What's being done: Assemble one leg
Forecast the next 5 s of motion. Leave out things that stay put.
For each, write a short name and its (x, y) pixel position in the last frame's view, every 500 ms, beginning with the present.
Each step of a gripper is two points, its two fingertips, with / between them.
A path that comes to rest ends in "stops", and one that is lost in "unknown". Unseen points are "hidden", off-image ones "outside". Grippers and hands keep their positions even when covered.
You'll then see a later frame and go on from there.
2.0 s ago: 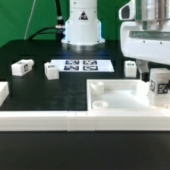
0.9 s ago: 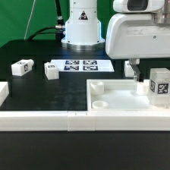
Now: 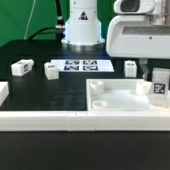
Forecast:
white table leg with tags: (160, 87) (159, 88) (159, 88) (160, 88) (160, 88) (160, 88) (159, 88) (157, 87) (155, 87) (157, 88) (157, 88)
white square tabletop: (130, 96) (130, 96) (130, 96) (130, 96) (130, 96) (130, 96) (130, 96) (128, 96) (126, 96) (129, 96) (130, 96)
robot gripper: (150, 81)/(168, 83) (149, 80)/(166, 86) (150, 78)/(164, 87) (147, 76)/(167, 87) (144, 77)/(168, 85) (140, 80)/(168, 83) (138, 83)/(168, 82) (143, 82)/(168, 82) (145, 81)/(166, 85) (149, 81)/(166, 89) (152, 80)/(163, 89)

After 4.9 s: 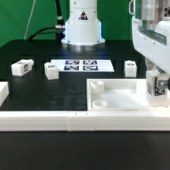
robot gripper: (152, 81)/(162, 89) (152, 78)/(164, 92) (145, 79)/(168, 90) (138, 83)/(168, 87) (140, 85)/(168, 86) (145, 85)/(166, 86) (147, 84)/(165, 88) (154, 83)/(164, 90) (152, 82)/(166, 91) (149, 82)/(168, 91) (146, 82)/(168, 92)

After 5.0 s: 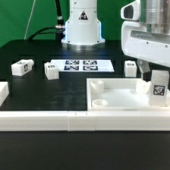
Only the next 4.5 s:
robot gripper: (146, 82)/(168, 92) (141, 83)/(168, 88) (142, 85)/(168, 88) (147, 85)/(168, 88) (147, 83)/(167, 90) (149, 82)/(167, 93) (154, 82)/(166, 94) (158, 82)/(164, 93) (157, 82)/(162, 92) (155, 83)/(158, 94)

